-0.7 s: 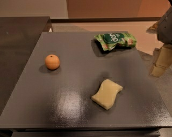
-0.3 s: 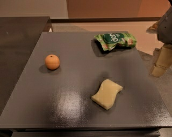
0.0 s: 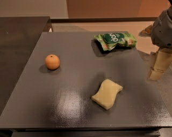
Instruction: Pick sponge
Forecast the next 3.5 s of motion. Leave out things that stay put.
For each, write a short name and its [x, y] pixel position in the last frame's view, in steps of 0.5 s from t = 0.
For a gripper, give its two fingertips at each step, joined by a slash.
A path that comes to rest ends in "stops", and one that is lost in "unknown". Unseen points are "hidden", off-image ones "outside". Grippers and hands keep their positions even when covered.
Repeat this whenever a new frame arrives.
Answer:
yellow sponge: [107, 94] [107, 94] [107, 94] [107, 94] [107, 94] [106, 93] [105, 93] [100, 83]
robot gripper: [139, 35]/[150, 81] [119, 48]/[141, 93] [108, 59]/[135, 101] [102, 69]/[129, 106] [96, 80]/[124, 111] [97, 82]/[118, 106] [98, 85]/[112, 101] [94, 75]/[107, 92]

